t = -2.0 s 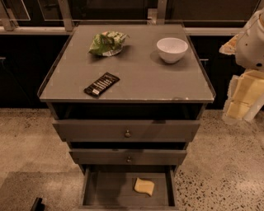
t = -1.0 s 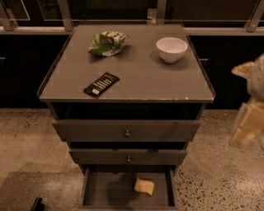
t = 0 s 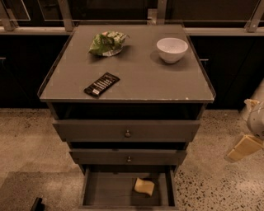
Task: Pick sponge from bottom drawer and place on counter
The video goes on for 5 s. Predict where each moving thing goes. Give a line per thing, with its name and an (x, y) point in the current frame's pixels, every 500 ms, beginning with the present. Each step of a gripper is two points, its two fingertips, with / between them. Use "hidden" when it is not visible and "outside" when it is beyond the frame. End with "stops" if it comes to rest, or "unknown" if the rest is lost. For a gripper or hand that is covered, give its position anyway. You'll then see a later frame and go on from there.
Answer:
robot gripper: (229, 159)/(245, 101) (223, 176)/(241, 120) (197, 197)/(214, 151) (187, 205)/(203, 159) (186, 208)/(202, 164) (172, 209)/(190, 170) (164, 209)/(181, 177) (164, 209)/(181, 179) (161, 209)/(175, 184) (146, 207)/(164, 178) (147, 207)/(166, 178)

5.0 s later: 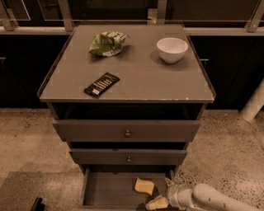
robot gripper: (147, 207)/(166, 178) (146, 201)/(162, 173) (146, 199)/(163, 172) (144, 199)/(161, 172) (138, 198)/(153, 169) (133, 196)/(147, 168) (134, 196)/(148, 169) (135, 196)/(150, 170) (136, 195)/(152, 170) (136, 195)/(152, 172) (136, 195)/(152, 174)

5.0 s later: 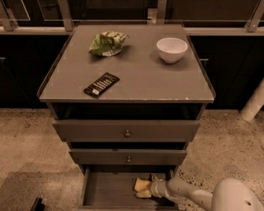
yellow sponge: (144, 187) (146, 185) (147, 184) (147, 185) (150, 188) (154, 192) (156, 192) (157, 191) (159, 183) (159, 178) (160, 182)
robot gripper: (136, 195)/(152, 174) (139, 189)/(152, 175) (140, 187)/(152, 175) (141, 188)/(149, 177) (145, 192)/(151, 180) (150, 196)/(154, 184) (151, 196)/(156, 183) (151, 194)/(156, 182) (153, 187)/(158, 174) (153, 182)/(159, 169) (153, 186)/(159, 172)

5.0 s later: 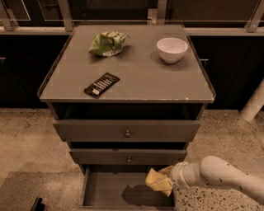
yellow sponge: (160, 182) (164, 176) (168, 170) (171, 160) (173, 150) (174, 138) (177, 115) (179, 95) (175, 77) (171, 76) (170, 75)
robot gripper: (153, 186)/(159, 172) (157, 181)/(162, 165) (160, 176)/(166, 158) (162, 167)/(167, 148) (164, 159)/(169, 137) (165, 147)/(169, 125) (168, 125)/(170, 103) (170, 106)/(171, 82) (167, 87)/(168, 64) (164, 85)/(166, 64) (162, 85)/(164, 65)

